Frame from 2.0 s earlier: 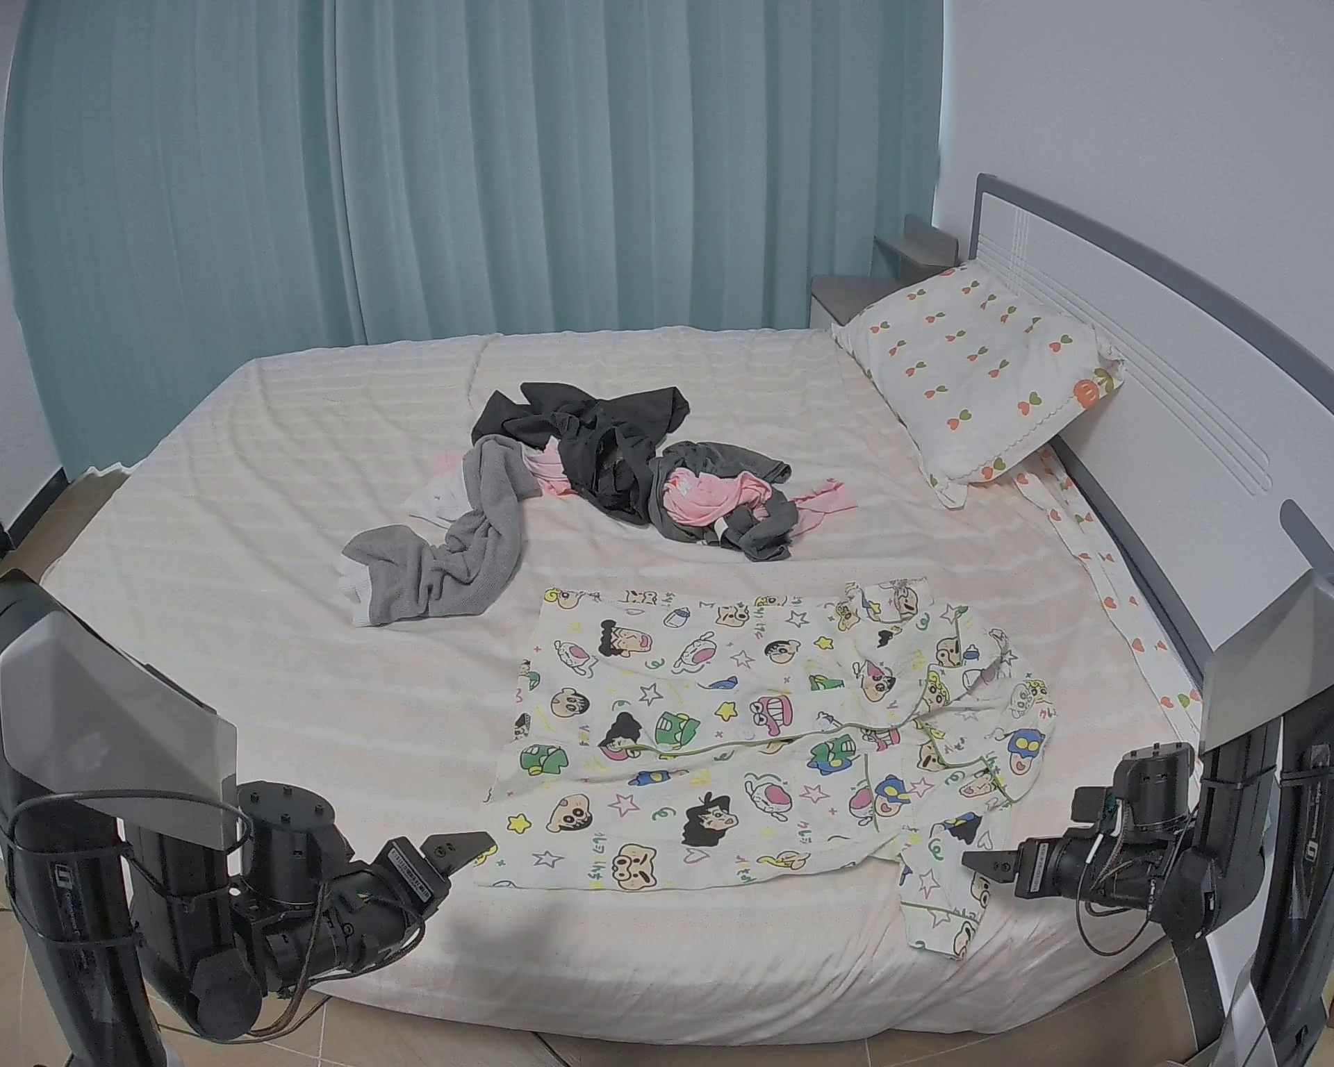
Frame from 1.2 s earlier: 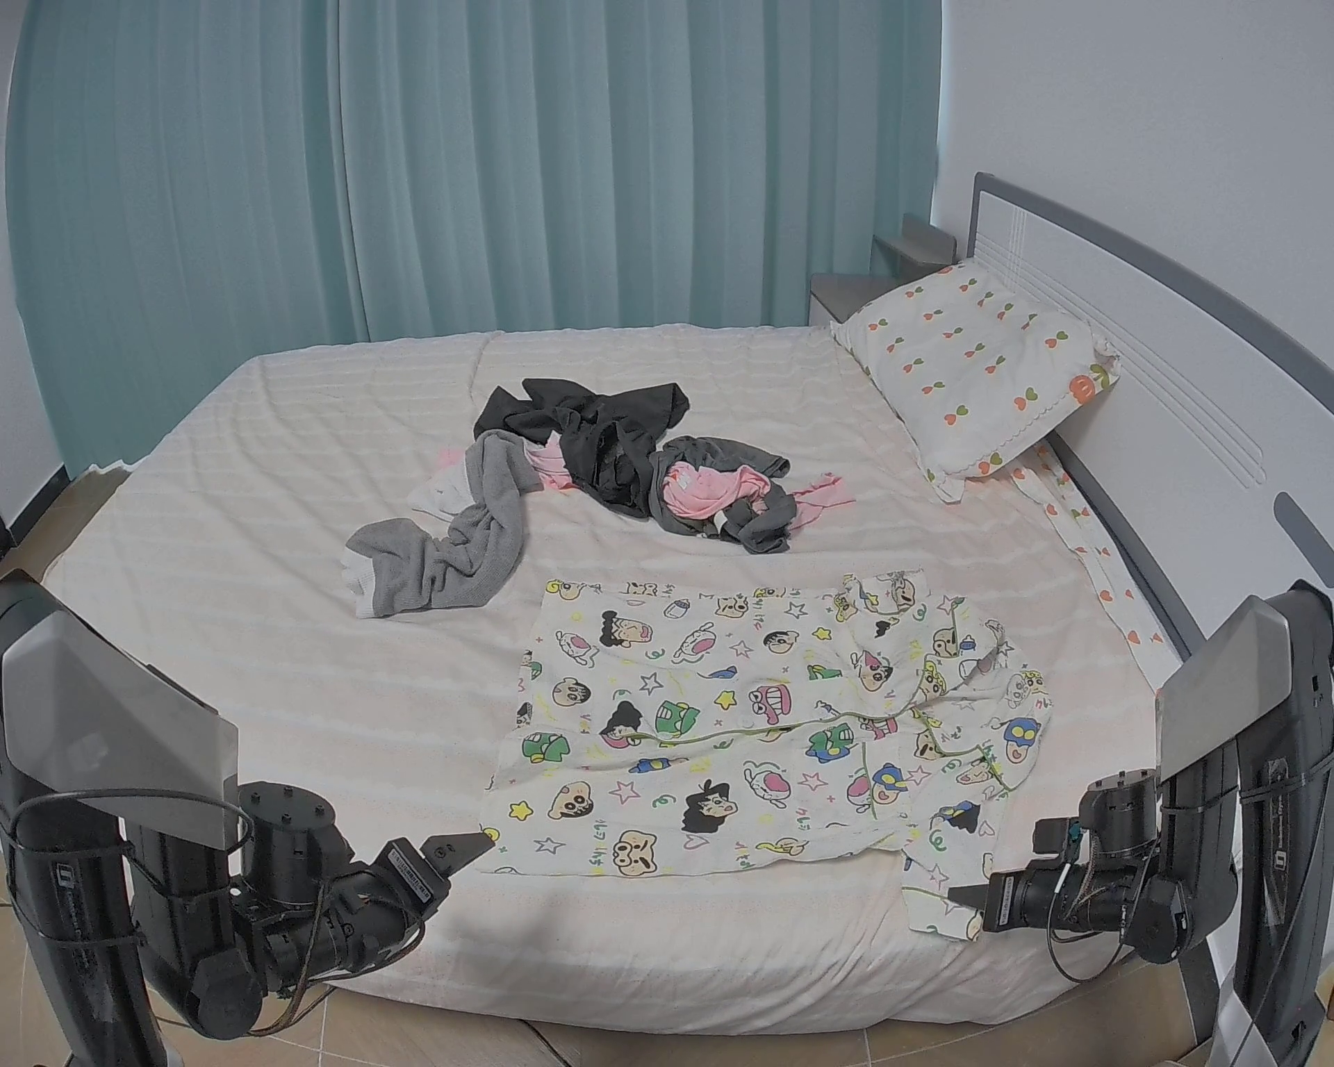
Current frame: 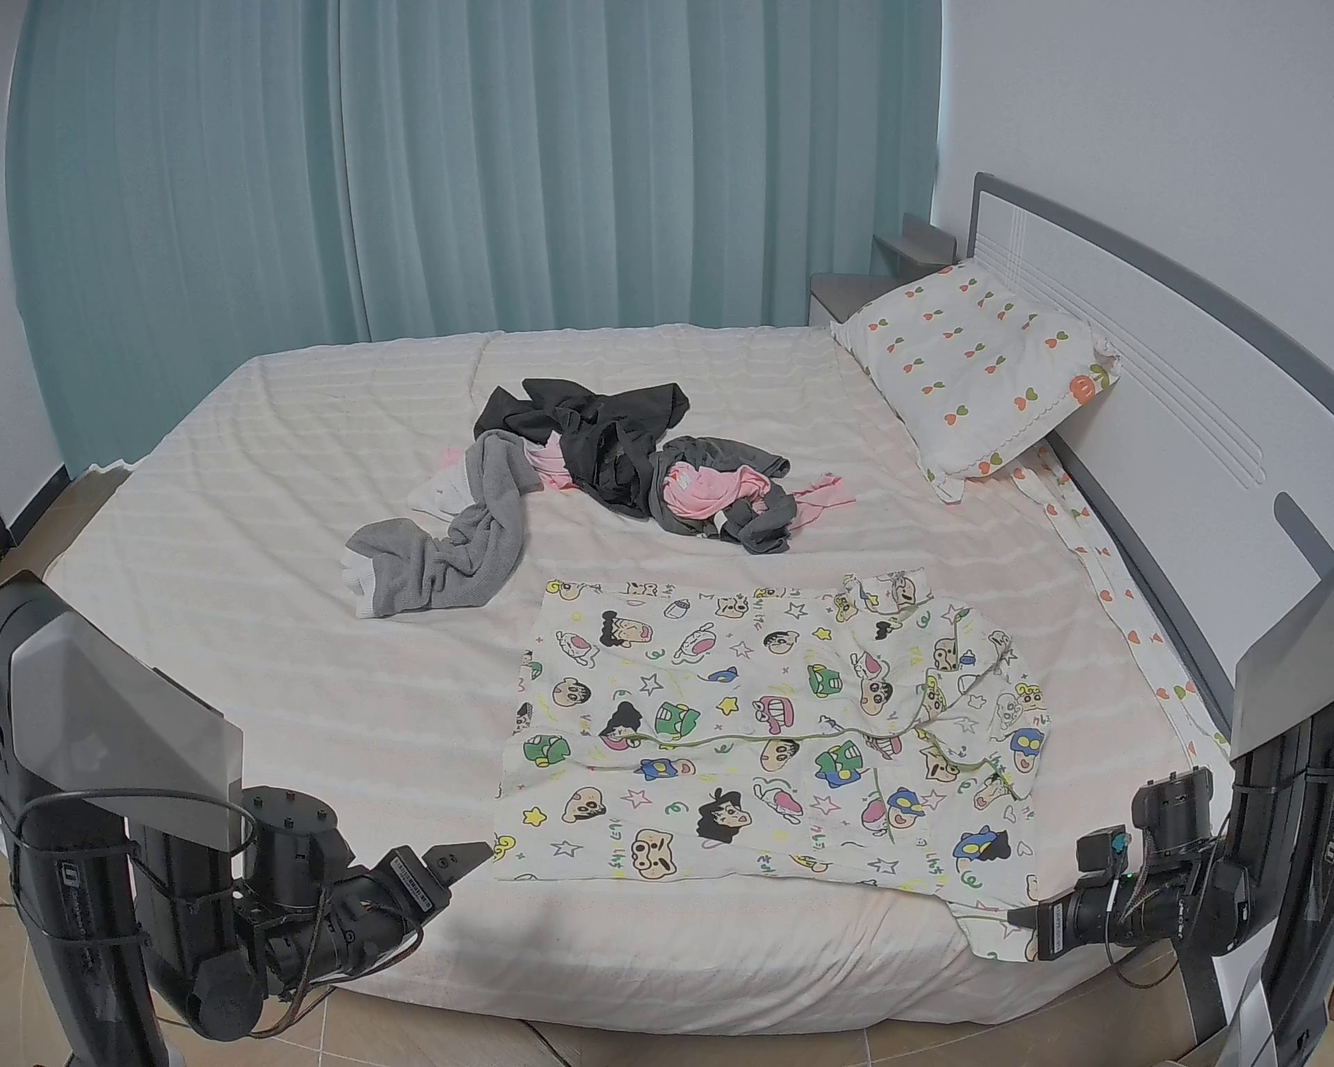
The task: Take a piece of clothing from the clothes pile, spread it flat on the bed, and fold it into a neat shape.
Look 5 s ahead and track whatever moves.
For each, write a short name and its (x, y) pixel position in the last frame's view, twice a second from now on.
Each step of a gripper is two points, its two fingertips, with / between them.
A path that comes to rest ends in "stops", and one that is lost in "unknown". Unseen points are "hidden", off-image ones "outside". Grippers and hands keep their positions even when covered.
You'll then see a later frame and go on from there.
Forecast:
white cartoon-print pajama shirt: (784, 738) (784, 738) (784, 738) (784, 738) (784, 738) (784, 738) (781, 753) (778, 764) (777, 777) (777, 793) (777, 809)
robot's left gripper: (424, 908)/(486, 854) (425, 906)/(499, 869) (452, 877)/(524, 844) (472, 874)/(554, 858) (494, 870)/(578, 861) (515, 860)/(521, 860) (497, 890)/(502, 890) (483, 922)/(487, 922) (438, 922)/(527, 914) (429, 862)/(507, 818) (450, 849)/(523, 801)
robot's right gripper: (1012, 916)/(1015, 915) (1009, 913)/(1012, 911) (1006, 915)/(1009, 914) (1005, 915)/(1008, 913) (1004, 912)/(1007, 911) (1004, 911)/(1007, 910) (1008, 940)/(1011, 939) (1012, 952)/(1015, 950) (986, 959)/(1045, 926) (1017, 849)/(1083, 835) (1019, 705)/(1079, 715)

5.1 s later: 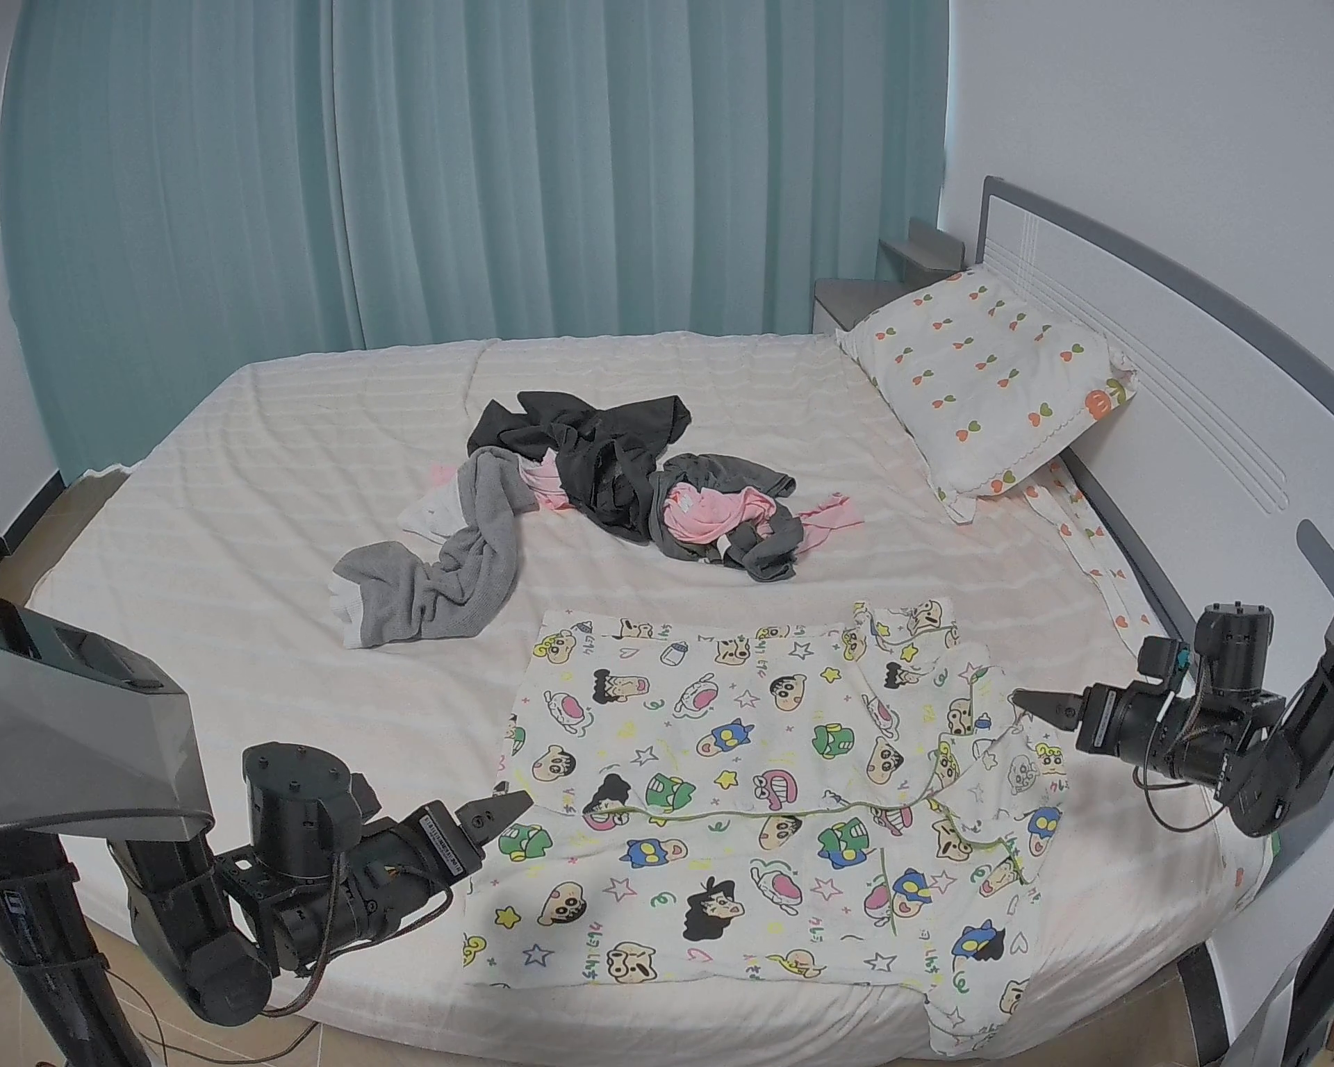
white cartoon-print pajama shirt: (777, 813) (784, 867) stops
robot's right gripper: (1015, 688)/(1075, 701) (993, 658)/(1051, 681) (970, 654)/(1032, 676) (940, 642)/(1004, 666) (924, 631)/(989, 656) (909, 648)/(975, 667) (945, 660)/(951, 661) (966, 623)/(969, 624) (983, 572)/(986, 573) (984, 553)/(986, 555) (977, 548)/(989, 555)

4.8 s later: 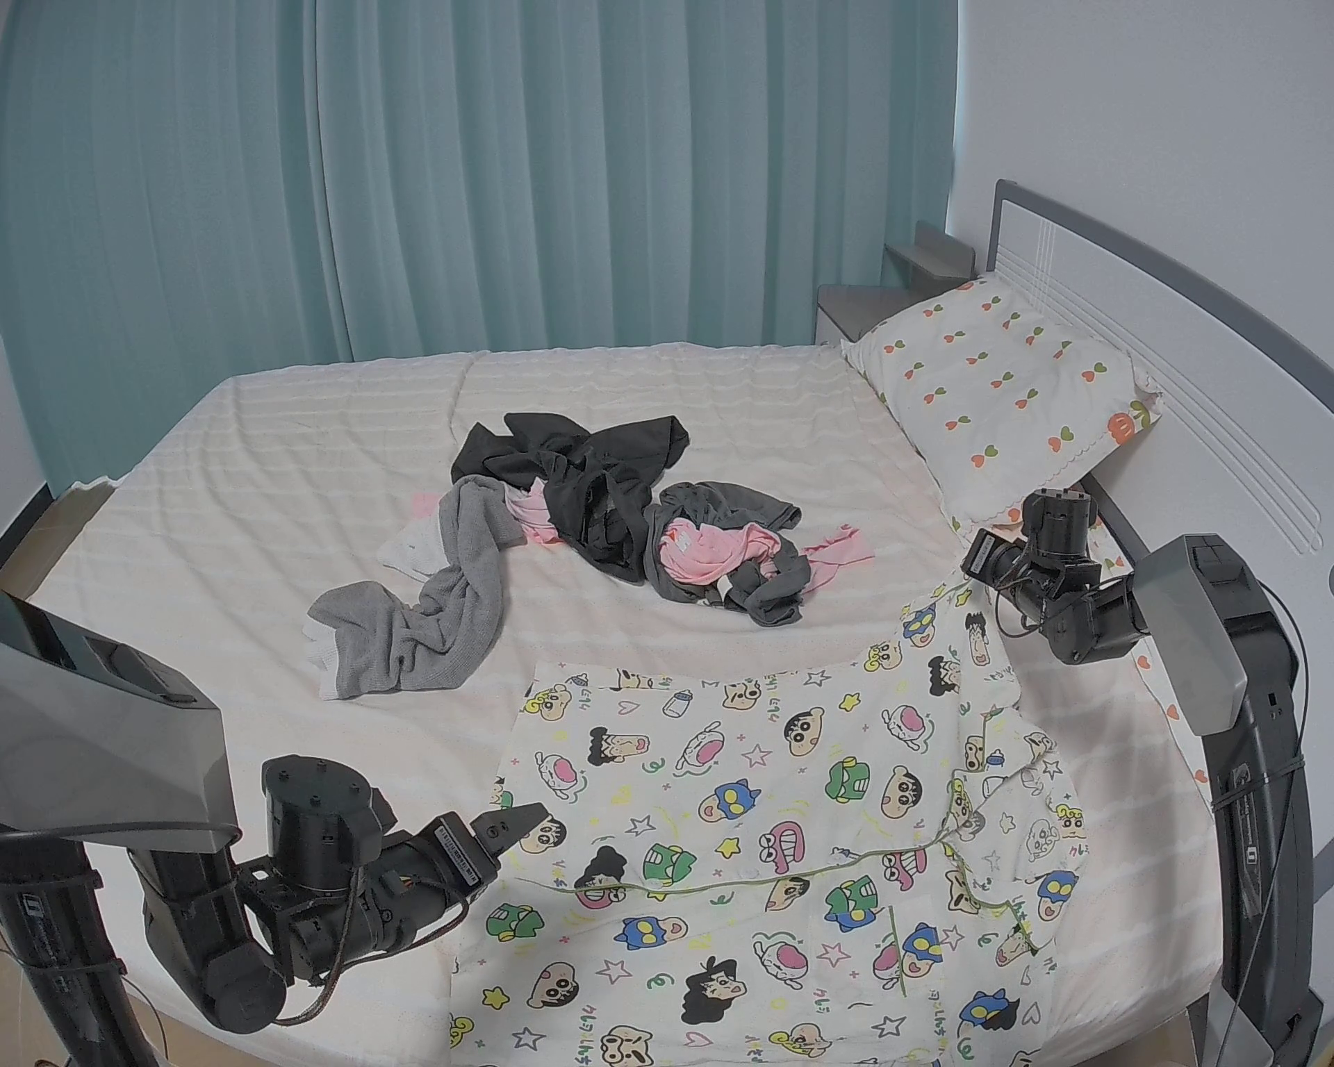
robot's left gripper: (470, 866)/(540, 814) (465, 859)/(534, 806) (443, 761)/(506, 703) (473, 699)/(541, 655) (510, 721)/(579, 685) (509, 728)/(580, 700) (512, 731)/(582, 703) (538, 710)/(542, 708) (524, 714)/(534, 710) (503, 721)/(575, 695) (530, 699)/(570, 685)
robot's right gripper: (982, 551)/(984, 553) (957, 569)/(1017, 598) (986, 627)/(1048, 658) (986, 673)/(1046, 703) (976, 706)/(1036, 732) stops

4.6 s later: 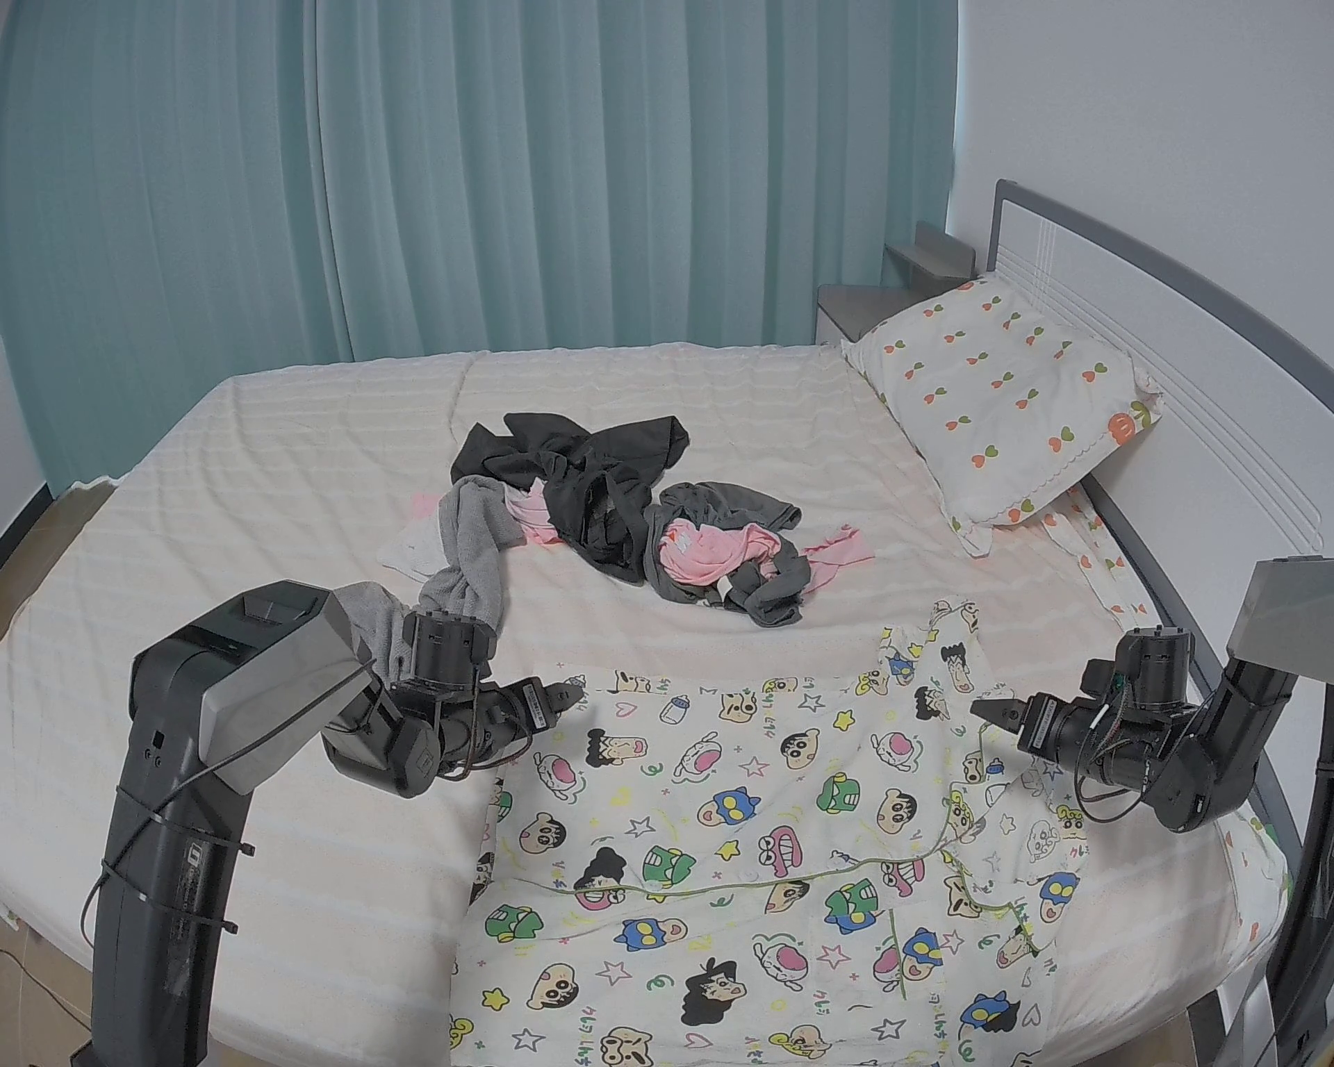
robot's left gripper: (506, 719)/(578, 694) (542, 695)/(557, 690) (530, 686)/(534, 685) (506, 671)/(510, 669) (494, 698)/(554, 676) (509, 707)/(583, 682) (544, 695)/(547, 694) (521, 668)/(524, 667) (509, 645)/(512, 644) (493, 648)/(496, 647) (471, 697)/(474, 695)

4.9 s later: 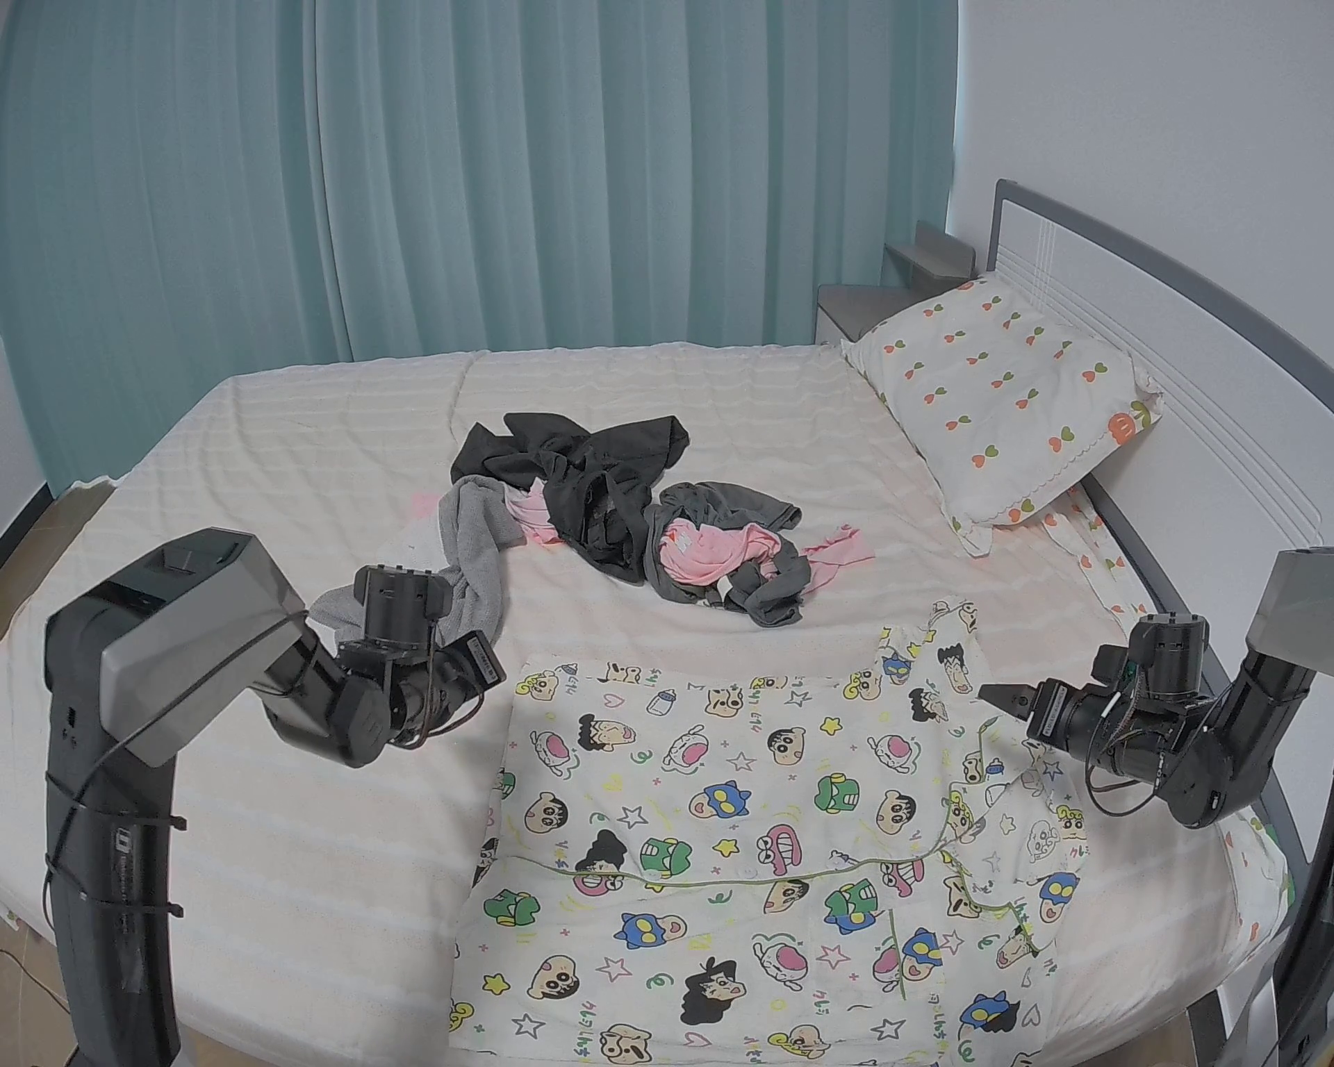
white cartoon-print pajama shirt: (777, 867) (777, 833) (777, 799) (777, 771) stops
robot's left gripper: (474, 682)/(477, 680) (471, 795)/(474, 793) (485, 867)/(489, 865) (478, 882)/(482, 880) (487, 910)/(491, 909) (478, 901)/(481, 900) (477, 915)/(480, 914) (470, 919)/(479, 918) (446, 904)/(532, 897) (461, 892)/(546, 890) (495, 892)/(543, 891)
robot's right gripper: (986, 691)/(1046, 717) (1016, 769)/(1080, 787) (1018, 831)/(1083, 834) (1000, 871)/(1063, 853) (969, 889)/(1025, 867) (949, 905)/(1004, 877) (973, 895)/(975, 894) stops

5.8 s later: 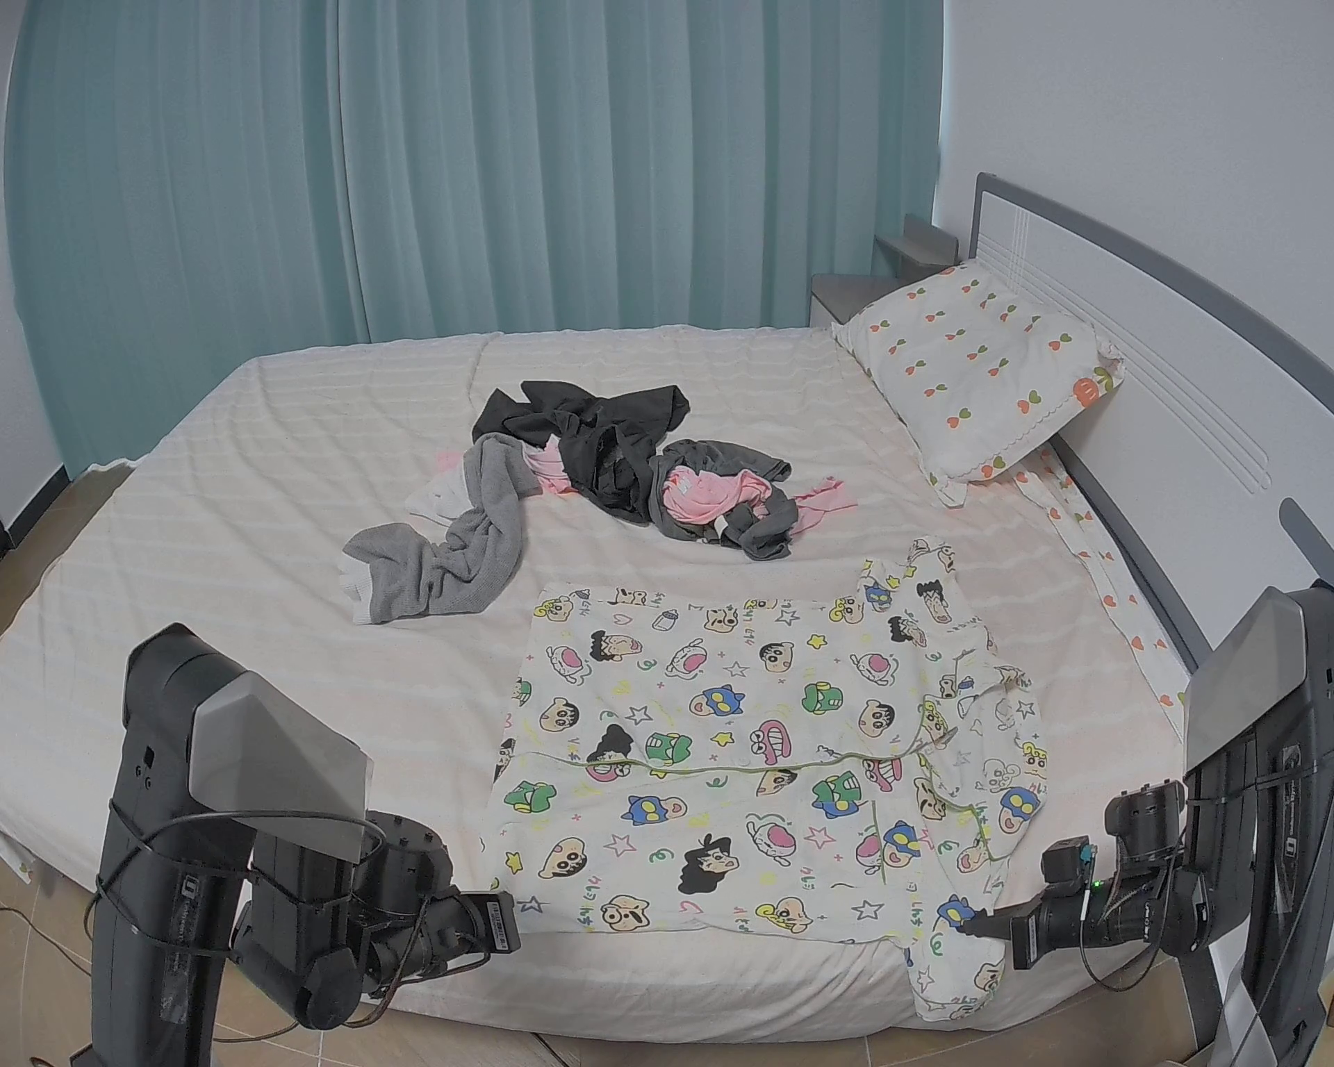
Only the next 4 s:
white cartoon-print pajama shirt: (775, 773) (772, 784) (768, 794) (772, 780) (777, 761) (777, 736) stops
robot's left gripper: (500, 901)/(504, 901) (480, 918)/(485, 918) (461, 942)/(466, 942) (468, 896)/(472, 895) (467, 825)/(471, 824) (459, 821)/(463, 820) (483, 797)/(487, 795) (492, 837)/(495, 834) (478, 834)/(481, 831)
robot's right gripper: (967, 931)/(970, 929) (981, 934)/(984, 932) (988, 951)/(991, 949) (986, 911)/(988, 909) (997, 857)/(999, 856) (1010, 776)/(1012, 775) (1030, 740)/(1032, 740) (1038, 740)/(1040, 739) (1046, 764)/(1048, 763)

